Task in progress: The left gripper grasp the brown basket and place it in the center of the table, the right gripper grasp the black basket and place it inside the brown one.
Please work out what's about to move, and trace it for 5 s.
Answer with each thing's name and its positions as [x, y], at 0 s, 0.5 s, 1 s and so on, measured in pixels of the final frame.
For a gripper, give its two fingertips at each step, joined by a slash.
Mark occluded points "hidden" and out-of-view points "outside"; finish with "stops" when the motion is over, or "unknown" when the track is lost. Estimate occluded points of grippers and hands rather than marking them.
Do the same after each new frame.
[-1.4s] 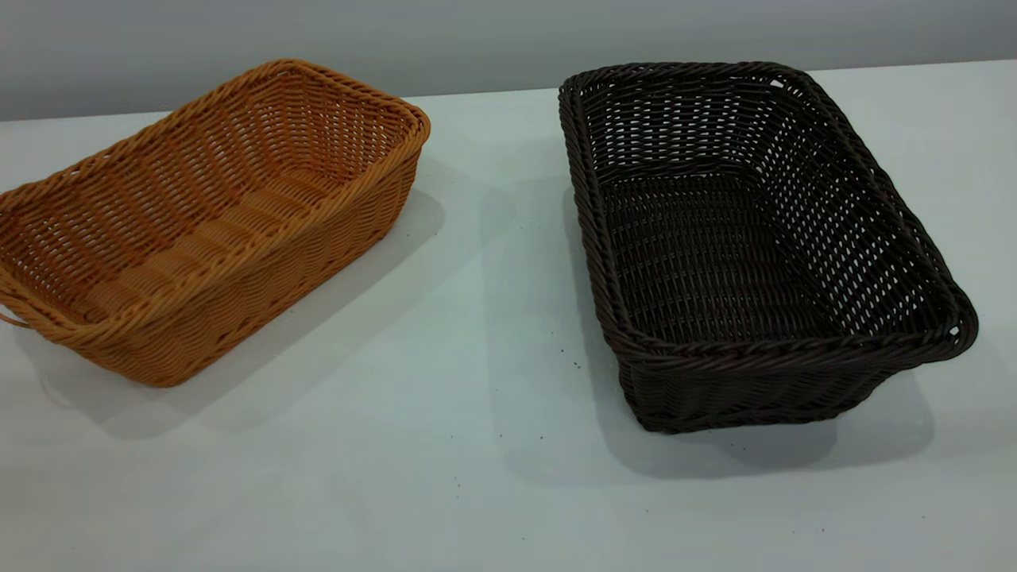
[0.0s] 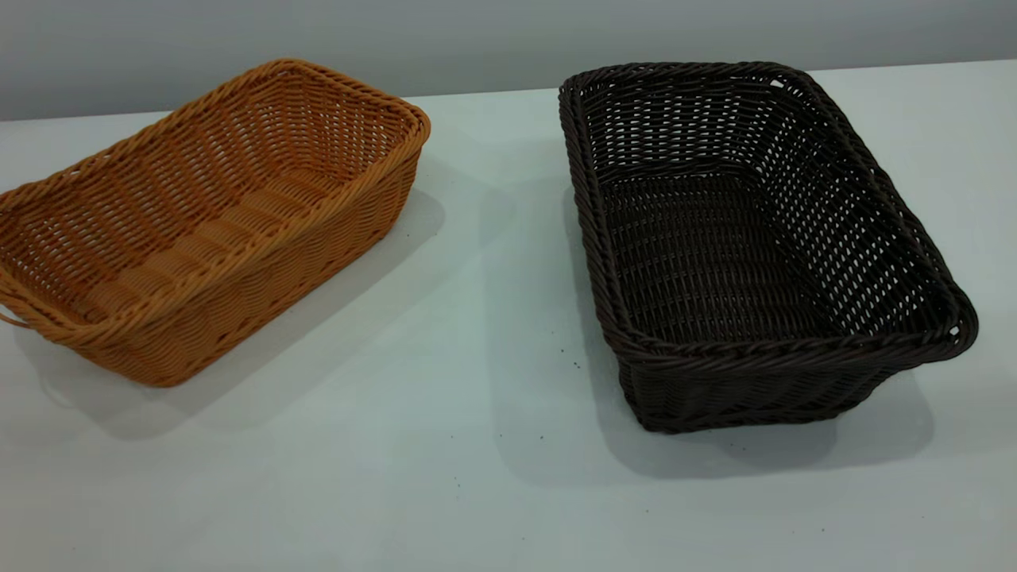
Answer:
robot's left gripper: outside outside outside [81, 65]/[134, 90] [184, 140]/[233, 165] [189, 120]/[241, 142] [189, 119]/[240, 141] [189, 113]/[241, 136] [193, 110]/[246, 129] stops
robot's right gripper: outside outside outside outside outside [783, 134]/[833, 243] [684, 309]/[728, 403] [716, 305]/[745, 392] [715, 343]/[747, 429] [736, 361]/[763, 441] [722, 363]/[744, 435]

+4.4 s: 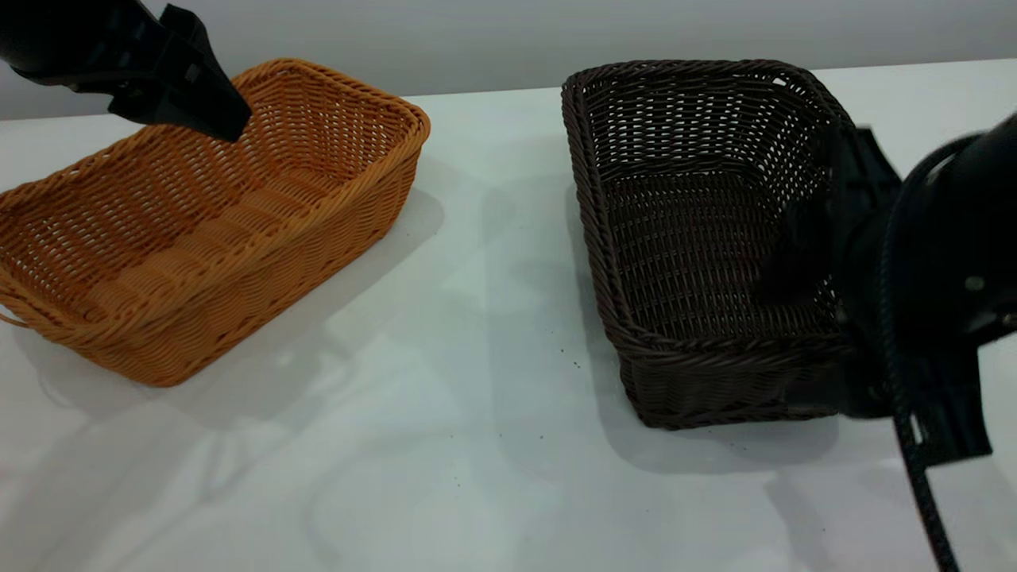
brown wicker basket: [207, 221] [207, 221] [207, 221] [207, 221] [207, 221] [207, 221] [207, 221] [207, 221] [213, 232] [303, 264] [430, 303]
black wicker basket: [753, 241] [753, 241] [753, 241] [746, 234] [736, 225] [727, 215] [797, 124] [834, 63] [794, 30] [796, 9] [818, 3]
robot's left gripper: [193, 107]/[246, 126] [193, 107]/[246, 127] [193, 110]/[246, 129] [194, 112]/[247, 131] [194, 112]/[247, 131] [196, 121]/[249, 140] [275, 217]/[323, 241] [291, 250]/[336, 271] [308, 285]/[321, 292] [372, 367]/[380, 376] [470, 472]/[474, 487]
robot's right gripper: [735, 344]/[763, 426] [723, 345]/[745, 417] [746, 388]/[768, 457] [747, 393]/[767, 455] [755, 416]/[761, 437] [743, 398]/[749, 417] [816, 255]/[822, 273] [852, 204]/[860, 222] [792, 114]/[801, 132] [826, 46]/[836, 63] outside/[877, 10]

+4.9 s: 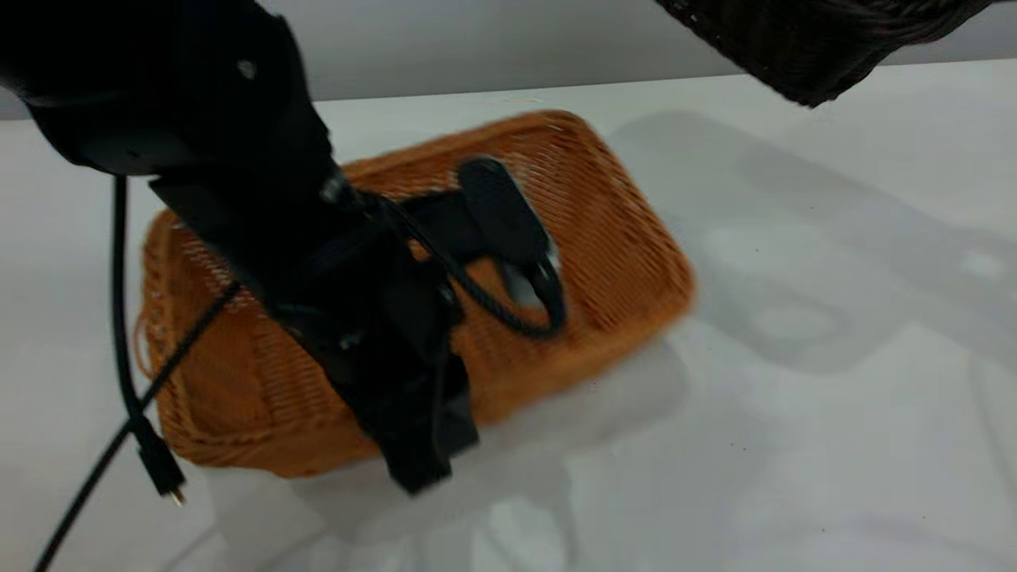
brown wicker basket: [410, 296] [492, 328] [502, 335] [499, 343] [499, 343] [499, 343] [499, 343] [499, 343] [499, 343] [513, 345] [520, 343]
black wicker basket: [818, 3] [818, 3] [814, 3] [807, 3] [798, 3] [741, 6] [578, 77] [511, 174] [514, 216] [523, 242] [526, 256]
robot's left gripper: [455, 444]/[460, 457] [517, 475]/[520, 491] [518, 482]/[521, 498] [514, 471]/[521, 520] [524, 384]/[539, 471] outside outside stops
robot's right gripper: [854, 11]/[865, 28] outside/[879, 0] outside outside/[878, 4] outside/[876, 7] outside/[862, 10] [771, 75]/[787, 85] [678, 211]/[695, 218] [673, 262]/[689, 269] [676, 286]/[692, 291] [673, 280]/[689, 286]

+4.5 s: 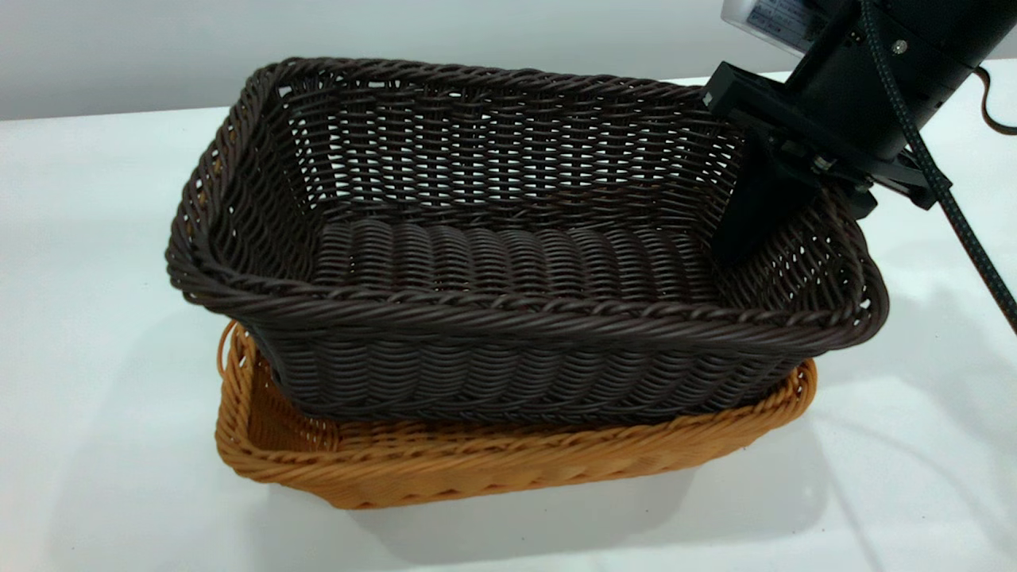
black wicker basket: [523, 243] [526, 257] [529, 271] stops
robot's right gripper: [676, 286]/[692, 291] [673, 280]/[689, 286] [660, 274]/[693, 286] [638, 276]/[702, 300] [690, 198]/[756, 209] [730, 49]/[793, 54] outside outside stops

